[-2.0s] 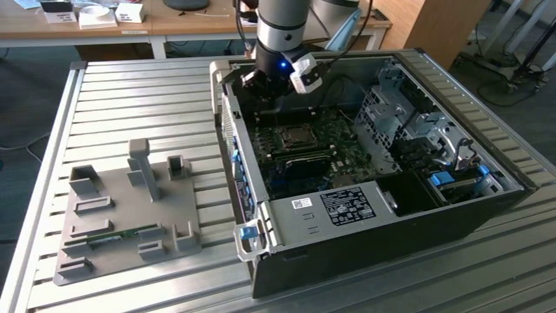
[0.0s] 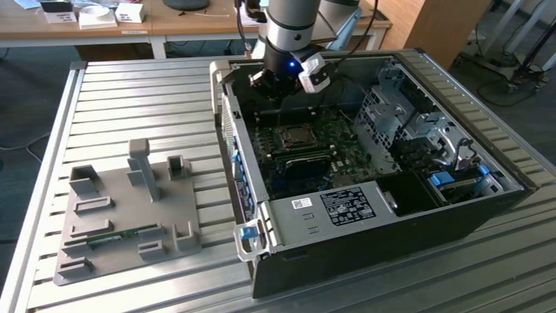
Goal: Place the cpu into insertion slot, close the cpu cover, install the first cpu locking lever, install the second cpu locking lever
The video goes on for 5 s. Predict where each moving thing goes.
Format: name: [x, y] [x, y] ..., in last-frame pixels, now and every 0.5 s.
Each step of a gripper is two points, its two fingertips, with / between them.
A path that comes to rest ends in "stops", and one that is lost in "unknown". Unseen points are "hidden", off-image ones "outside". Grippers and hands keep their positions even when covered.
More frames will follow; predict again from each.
metal cpu locking lever: [280, 114] [287, 116] stops
gripper: [279, 106]/[278, 106] [280, 105]/[280, 105] [280, 105]/[280, 106] [281, 106]/[281, 106] [282, 106]/[281, 106] [282, 106]/[282, 106] [282, 106]/[282, 106] [283, 107]/[283, 107] [285, 107]/[285, 107] [287, 107]/[287, 107] [290, 108]/[290, 108]

